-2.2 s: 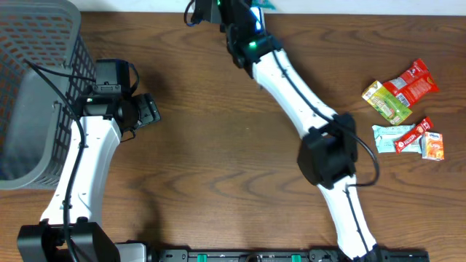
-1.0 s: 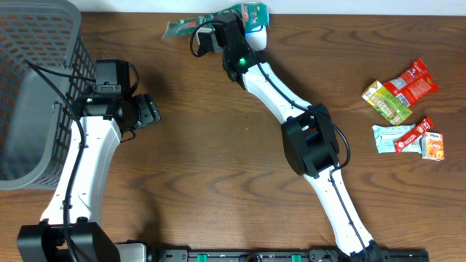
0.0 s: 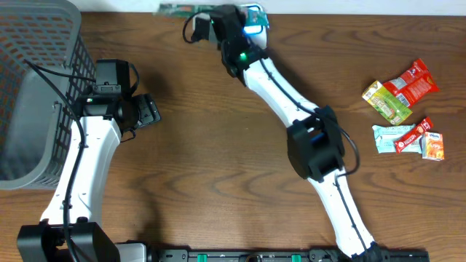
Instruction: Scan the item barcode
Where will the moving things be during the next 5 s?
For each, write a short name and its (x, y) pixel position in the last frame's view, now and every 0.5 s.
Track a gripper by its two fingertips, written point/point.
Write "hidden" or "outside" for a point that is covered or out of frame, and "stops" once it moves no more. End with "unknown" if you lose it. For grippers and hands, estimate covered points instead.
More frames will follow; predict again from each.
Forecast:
green 3M gloves pouch: (214, 13) (285, 35) (322, 78) (350, 102) (370, 99) (366, 101) (358, 103) stops
yellow-green snack packet: (387, 103) (387, 103) (387, 103) (388, 103) (395, 106) (398, 105) stops
pale blue packet: (397, 139) (397, 139) (397, 139) (397, 139) (403, 141) stops
red stick sachet: (413, 135) (413, 135) hidden hidden hidden hidden (422, 138) stops
robot's right gripper: (230, 16)/(230, 16) (282, 35)/(282, 35) (342, 97)/(342, 97) (351, 122)/(351, 122) (375, 113)/(375, 113) (361, 117)/(394, 118) (374, 92)/(411, 93) (374, 92)/(411, 93) (374, 92)/(411, 93) (374, 92)/(411, 93) (376, 86)/(415, 87)

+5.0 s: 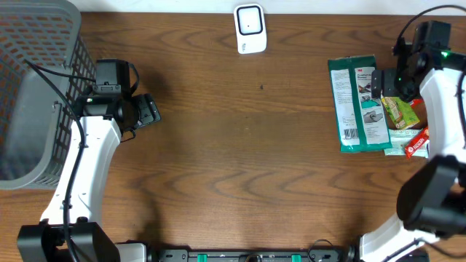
robot's left gripper: (121, 123)/(150, 112) (121, 123)/(150, 112) (121, 123)/(150, 112) (121, 123)/(150, 112) (121, 123)/(150, 112) (121, 123)/(150, 112) (121, 123)/(150, 112) (121, 123)/(150, 112) (121, 123)/(150, 112) (120, 122)/(150, 111) (73, 130)/(112, 114)
robot's right gripper: (376, 86)/(415, 87) (416, 67)/outside (424, 127)/outside (382, 168)/(439, 169) (372, 142)/(423, 141) (350, 139)/(389, 140) (338, 148)/(375, 149) stops

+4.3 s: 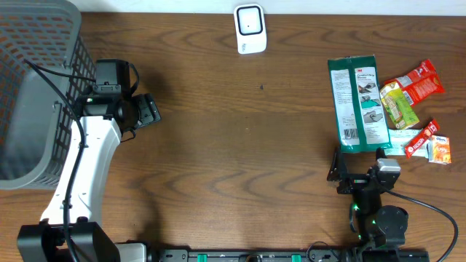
robot's left gripper: (121, 123)/(150, 112) (95, 114)/(129, 99) (64, 179)/(104, 164) (82, 181)/(118, 170) (83, 141)/(117, 135) (106, 145)/(136, 138) (126, 148)/(159, 148) stops

